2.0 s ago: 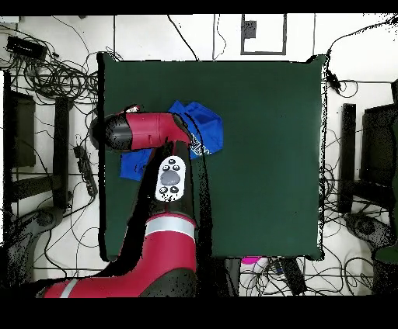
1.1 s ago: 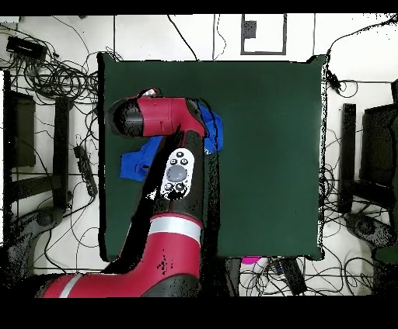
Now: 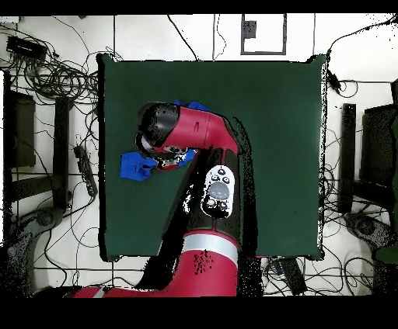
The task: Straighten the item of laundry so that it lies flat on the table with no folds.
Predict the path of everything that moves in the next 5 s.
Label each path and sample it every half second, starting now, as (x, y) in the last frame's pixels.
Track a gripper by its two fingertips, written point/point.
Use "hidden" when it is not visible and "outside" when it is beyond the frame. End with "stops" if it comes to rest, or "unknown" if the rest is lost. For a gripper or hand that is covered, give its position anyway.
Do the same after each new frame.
blue printed shirt: (177, 137) (177, 137) (177, 138) (181, 124) (184, 114) (185, 111) (183, 108) (172, 103) (158, 101) (153, 104) (152, 103)
gripper: (170, 162)/(170, 162) (173, 159)/(173, 159) (173, 154)/(173, 154) (177, 141)/(177, 141) (187, 115)/(187, 115) (193, 109)/(193, 109) (184, 100)/(184, 100) (170, 93)/(170, 93) (146, 89)/(146, 89) (149, 117)/(149, 117) (171, 116)/(171, 116)

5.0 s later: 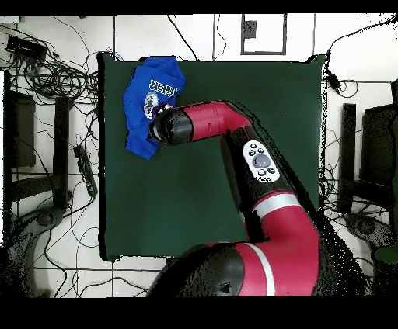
gripper: (171, 116)/(171, 116) (178, 104)/(178, 104) (177, 95)/(180, 99) (174, 90)/(180, 101) (168, 97)/(172, 108) (150, 110)/(155, 121) (147, 114)/(151, 125) (146, 113)/(151, 124) (146, 113)/(152, 124) (147, 109)/(153, 119) (162, 88)/(166, 95)

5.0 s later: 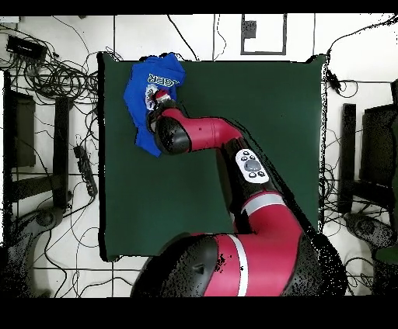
gripper: (163, 88)/(166, 95) (178, 88)/(178, 88) (178, 90)/(178, 90) (177, 103)/(180, 109) (176, 101)/(181, 112) (174, 97)/(179, 109) (162, 102)/(167, 113) (160, 104)/(166, 115) (160, 103)/(166, 113) (160, 94)/(166, 104) (167, 82)/(173, 93)

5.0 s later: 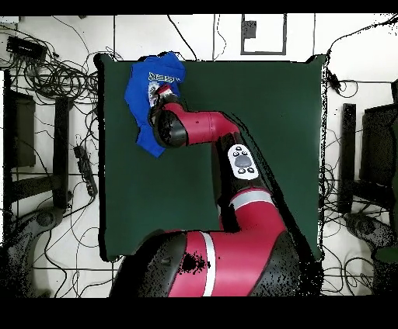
blue printed shirt: (155, 99) (156, 100) (156, 100) (158, 99) (160, 98) stops
gripper: (168, 82)/(173, 93) (171, 88)/(171, 88) (171, 88)/(171, 88) (176, 82)/(177, 85) (184, 70)/(189, 82) (182, 70)/(186, 82) (176, 74)/(180, 86) (169, 84)/(173, 95) (165, 80)/(171, 91) (175, 67)/(182, 79) (185, 68)/(191, 80)

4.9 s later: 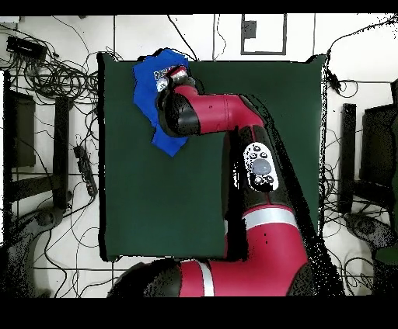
gripper: (184, 66)/(190, 78) (184, 76)/(190, 88) (188, 88)/(193, 99) (196, 115)/(200, 127) (194, 120)/(197, 131) (181, 110)/(185, 122) (175, 94)/(180, 106) (185, 95)/(190, 106) (188, 109)/(191, 120) stops

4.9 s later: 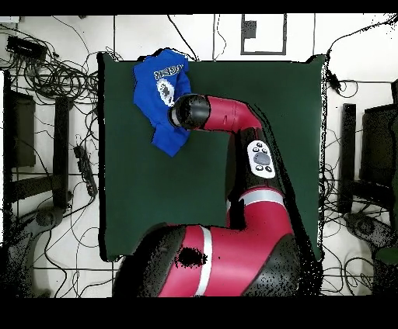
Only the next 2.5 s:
gripper: (188, 109)/(191, 120) (185, 117)/(188, 128) (176, 114)/(180, 126) (179, 115)/(181, 122) (180, 118)/(180, 118) (188, 115)/(188, 115)

